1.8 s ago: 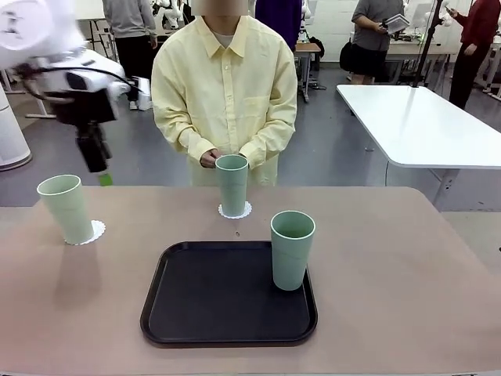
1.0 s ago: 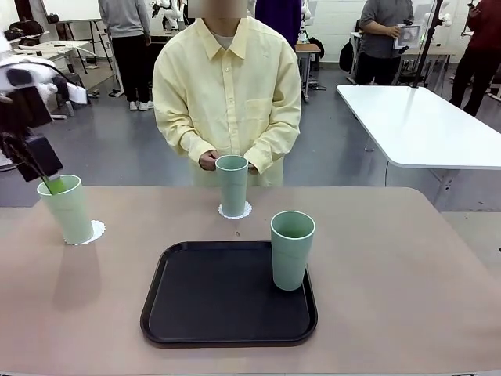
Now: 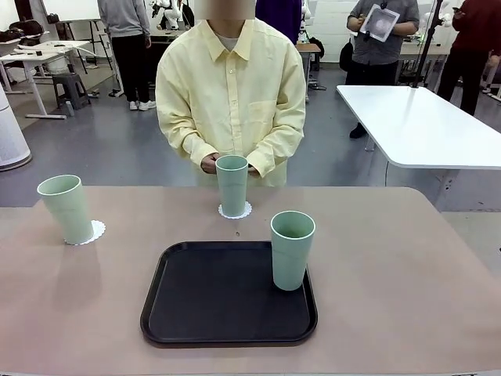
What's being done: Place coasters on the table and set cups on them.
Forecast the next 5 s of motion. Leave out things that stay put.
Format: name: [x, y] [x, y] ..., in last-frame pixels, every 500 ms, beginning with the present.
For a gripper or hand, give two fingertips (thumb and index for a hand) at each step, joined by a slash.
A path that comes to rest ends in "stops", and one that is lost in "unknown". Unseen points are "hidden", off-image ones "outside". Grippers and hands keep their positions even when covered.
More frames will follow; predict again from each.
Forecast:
white scalloped coaster: hidden hidden hidden [303, 177] [381, 216] [387, 229] stops
hand on the right: [242, 165]/[240, 172] [242, 165]/[240, 172] [261, 161]/[258, 167] [309, 173]/[308, 178] [379, 206]/[384, 209] [364, 205]/[368, 206] [271, 165]/[270, 172] [221, 154]/[219, 162] stops
robot's right gripper: outside outside outside outside outside outside outside [487, 196]/[481, 182] [422, 176]/[419, 186] [379, 198]/[377, 222] [384, 192]/[382, 214]

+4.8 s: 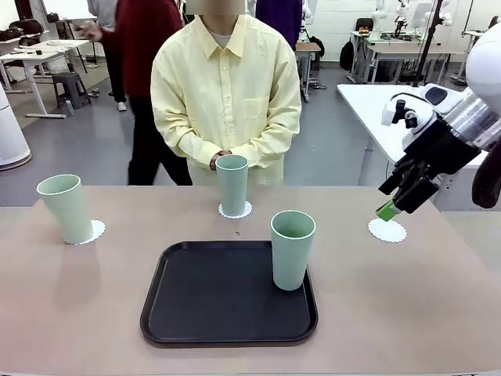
robot's right gripper: [383, 193]/[381, 216] [367, 192]/[371, 214] [342, 207]/[354, 231] [343, 206]/[356, 230] [326, 214]/[341, 244] [305, 236]/[321, 266] [299, 239]/[314, 268] [292, 245]/[306, 273] [285, 245]/[299, 272] [278, 247]/[293, 273] [276, 260]/[279, 265]

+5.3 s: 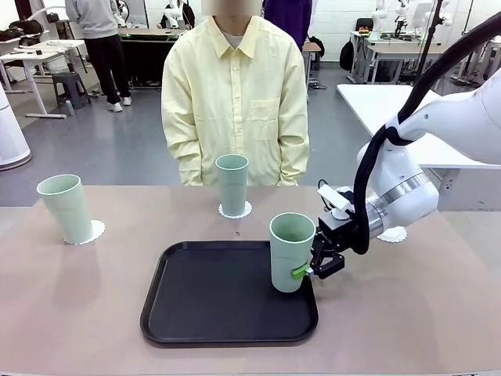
light green cup: [291, 251] [304, 225] [317, 198] [330, 172] [369, 167] [408, 162] [436, 161] [420, 173] [412, 184] [413, 189] [412, 189]
robot's right gripper: [275, 252]/[292, 275] [291, 203]/[301, 223] [317, 173]/[323, 187] [318, 176]/[324, 190] [345, 165]/[353, 175] [415, 149]/[421, 156] [420, 163]/[427, 178] [402, 172]/[411, 186] [398, 187]/[406, 202] [399, 190]/[408, 205] [400, 190]/[409, 205]

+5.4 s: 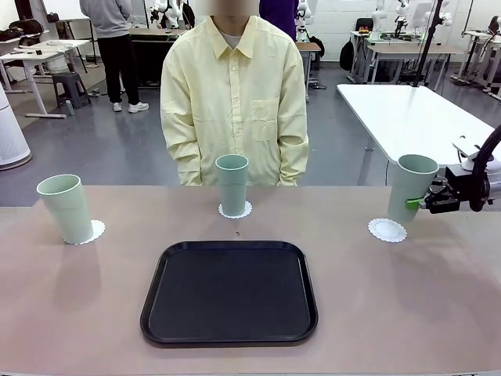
light green cup: [411, 188] [407, 189] [398, 196] [398, 199] [397, 201] [396, 204] [398, 204] [401, 205] stops
robot's right gripper: [397, 188]/[406, 204] [392, 189]/[401, 205] [384, 197]/[394, 213] [383, 200]/[393, 215] [382, 204]/[391, 219] [383, 203]/[394, 220] [385, 206]/[398, 223] [393, 207]/[407, 223] [393, 207]/[407, 222] [399, 208]/[412, 222] [416, 213]/[429, 225]

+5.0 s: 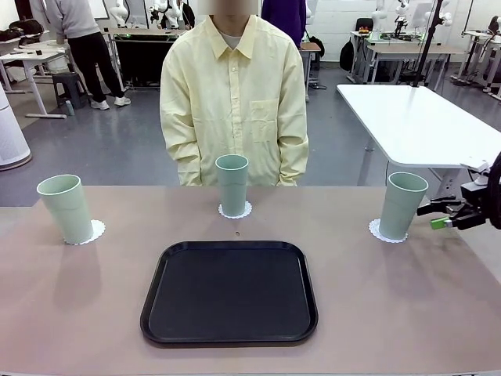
robot's right gripper: [416, 213]/[429, 225] [432, 208]/[447, 214] [452, 200]/[445, 199] [465, 171]/[433, 178] [456, 168]/[424, 177] [466, 164]/[433, 173] [471, 175]/[439, 177] outside outside outside outside

